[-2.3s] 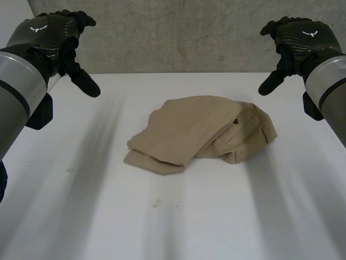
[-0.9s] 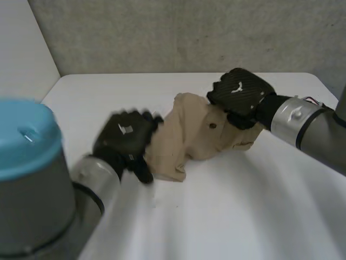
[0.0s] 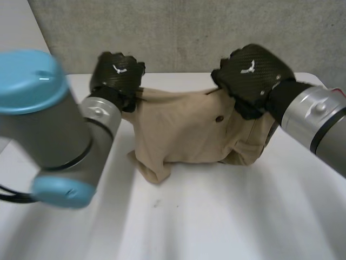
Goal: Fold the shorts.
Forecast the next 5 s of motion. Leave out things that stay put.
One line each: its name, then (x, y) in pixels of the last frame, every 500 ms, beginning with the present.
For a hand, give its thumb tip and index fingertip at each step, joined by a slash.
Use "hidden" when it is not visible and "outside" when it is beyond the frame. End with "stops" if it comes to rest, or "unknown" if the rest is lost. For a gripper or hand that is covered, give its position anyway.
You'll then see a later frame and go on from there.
khaki shorts: (197, 130) (176, 125) (173, 54) (176, 158) (169, 161) (166, 161) (169, 143) (172, 133) (175, 127) (178, 132) (177, 158)
left robot hand: (132, 107)/(141, 82) (98, 92)/(107, 68) outside (111, 201)/(126, 157) (98, 213)/(112, 165) (99, 218)/(108, 191) (82, 157)/(87, 137) (87, 140)/(91, 121) (99, 137)/(103, 120) (111, 159)/(116, 140) (101, 221)/(116, 189)
right robot hand: (238, 107)/(216, 81) (240, 115)/(220, 93) outside (240, 200)/(205, 158) (249, 203)/(223, 163) (244, 191)/(233, 172) (262, 142)/(255, 130) (259, 133)/(251, 118) (249, 136)/(240, 117) (244, 159)/(230, 138) (281, 233)/(246, 200)

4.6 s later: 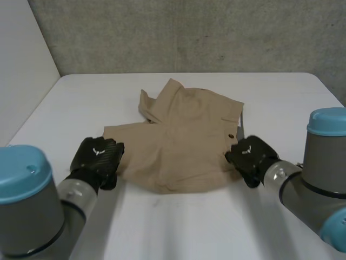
khaki shorts: (177, 141) (176, 155) (176, 143) (178, 140) (200, 161) (178, 70) (186, 119) (194, 170) (194, 180) stops
left robot hand: (113, 183)/(120, 160) (103, 209)/(117, 178) (115, 147)/(122, 128) (118, 142)/(123, 123) (132, 145)/(138, 126) (109, 59)/(110, 40) (110, 147)/(117, 125) (113, 207)/(132, 167) (155, 140)/(171, 107) (149, 131)/(158, 111) (140, 139)/(147, 121)
right robot hand: (247, 180)/(229, 159) (275, 228)/(243, 193) (246, 204)/(227, 158) (256, 146)/(245, 130) (260, 138)/(244, 119) (249, 64)/(238, 44) (256, 148)/(236, 124) (272, 220)/(241, 192) (266, 229)/(236, 199) (263, 226)/(233, 196) (263, 224)/(234, 194)

